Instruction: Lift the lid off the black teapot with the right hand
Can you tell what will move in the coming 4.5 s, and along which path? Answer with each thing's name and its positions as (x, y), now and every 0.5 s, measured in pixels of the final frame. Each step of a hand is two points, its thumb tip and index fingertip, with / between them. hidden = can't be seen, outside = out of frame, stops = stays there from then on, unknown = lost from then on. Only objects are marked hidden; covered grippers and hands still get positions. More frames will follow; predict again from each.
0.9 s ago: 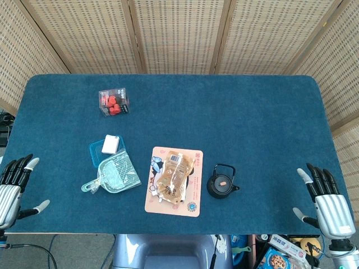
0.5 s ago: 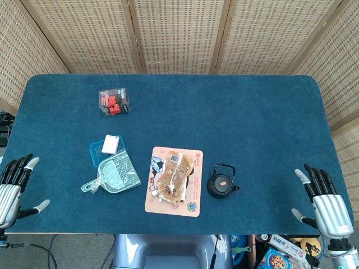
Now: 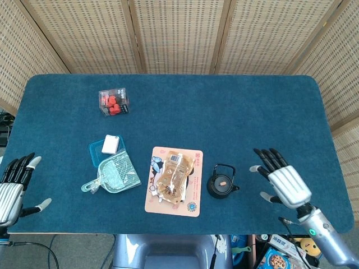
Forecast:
black teapot lid: (222, 183) (222, 183) (222, 183) (222, 183) (222, 183) (222, 184) (220, 181) (212, 159) (209, 149) (214, 152)
right robot hand: (261, 193)/(251, 169) (230, 180)/(223, 168) (226, 183)/(222, 174) (226, 186)/(222, 178) (225, 187)/(222, 179) (225, 187)/(222, 181) (223, 183)/(220, 178) (215, 161)/(212, 156) (211, 150)/(207, 140) (217, 154)/(206, 123)

